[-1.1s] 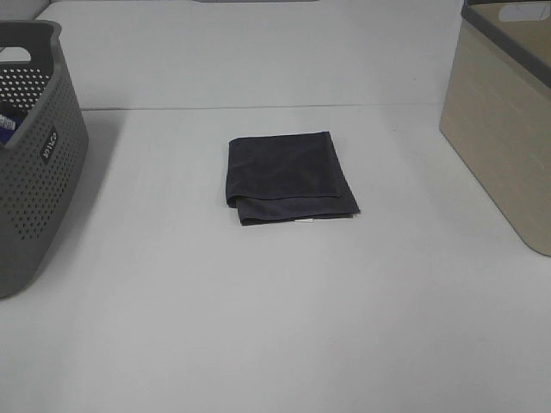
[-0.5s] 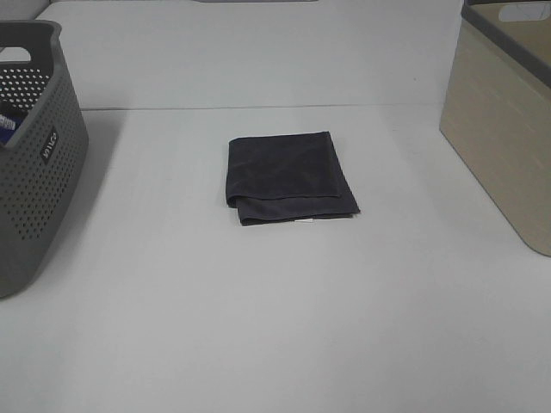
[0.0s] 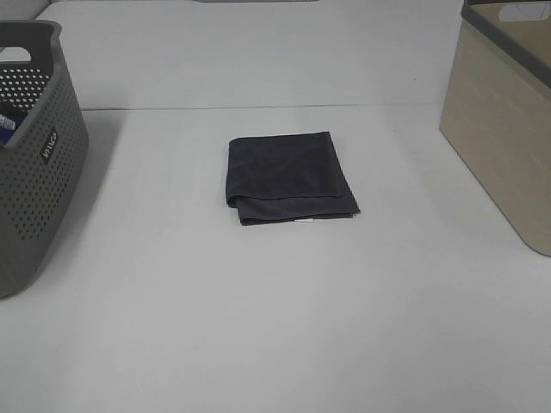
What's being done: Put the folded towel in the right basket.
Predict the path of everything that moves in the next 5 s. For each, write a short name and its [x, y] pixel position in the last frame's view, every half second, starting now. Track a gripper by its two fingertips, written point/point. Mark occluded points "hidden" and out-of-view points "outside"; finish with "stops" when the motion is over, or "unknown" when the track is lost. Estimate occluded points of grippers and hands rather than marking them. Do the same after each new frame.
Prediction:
black robot gripper: outside outside outside outside outside outside outside [357, 49]/[420, 75] [317, 134]/[366, 145] [326, 151]/[368, 167] [317, 149]/[354, 165]

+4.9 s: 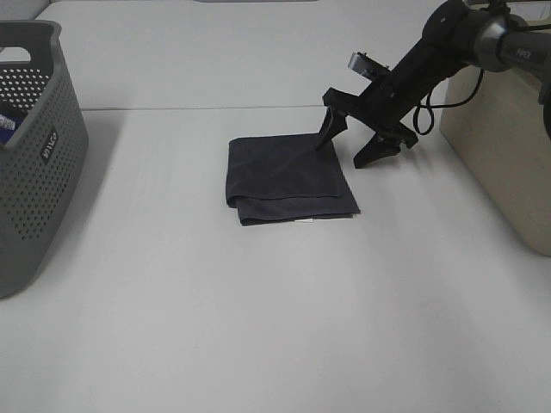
dark grey folded towel: [289, 177] [282, 171] [298, 113] hidden hidden hidden hidden hidden hidden hidden hidden
black robot gripper: [319, 149]/[358, 166] [305, 151]/[326, 157] [295, 153]/[302, 151] outside outside outside outside outside outside outside outside

